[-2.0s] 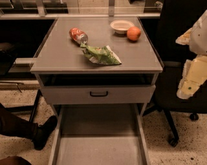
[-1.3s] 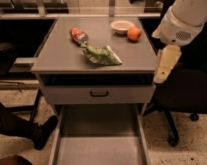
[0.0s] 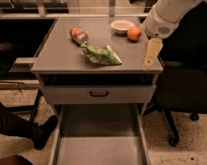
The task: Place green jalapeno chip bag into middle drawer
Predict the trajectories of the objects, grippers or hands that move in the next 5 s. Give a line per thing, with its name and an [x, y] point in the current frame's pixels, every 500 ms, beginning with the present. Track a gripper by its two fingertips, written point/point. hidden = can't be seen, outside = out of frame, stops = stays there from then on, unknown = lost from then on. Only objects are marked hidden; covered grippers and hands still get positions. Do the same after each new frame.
green jalapeno chip bag: [101, 55] [101, 55] [101, 55] [101, 55] [101, 55] [100, 55] [96, 53] [95, 51] [97, 55] [99, 62] [103, 70]
robot gripper: [146, 68]/[140, 27] [137, 61]/[132, 24] [127, 56]/[123, 21] [125, 57]/[121, 23] [119, 59]/[114, 29] [111, 62]/[107, 37] [107, 59]/[104, 47] [106, 57]/[104, 49] [108, 58]/[106, 52] [112, 63]/[109, 57] [116, 71]/[114, 64]

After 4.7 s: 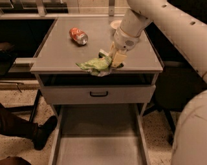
green jalapeno chip bag: [100, 64] [103, 72] [105, 80] [107, 89] [105, 106] [105, 112] [105, 114] [106, 123] [105, 128] [106, 131] [107, 133]
robot gripper: [113, 66]/[110, 59] [117, 73]/[114, 66] [120, 80]/[117, 73] [121, 91]/[119, 84] [119, 108]/[116, 101] [118, 113]/[116, 106] [119, 115]/[116, 108] [119, 126]/[117, 118] [117, 131]/[116, 123] [117, 134]/[117, 127] [118, 138]/[117, 131]

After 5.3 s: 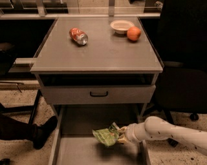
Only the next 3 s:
green jalapeno chip bag: [108, 135] [107, 138] [105, 140] stops
robot gripper: [118, 140]/[117, 133] [116, 142]/[116, 135] [115, 143]/[114, 137] [114, 144]/[114, 137] [114, 143]/[114, 137] [112, 148]/[114, 133] [114, 157]/[118, 125]

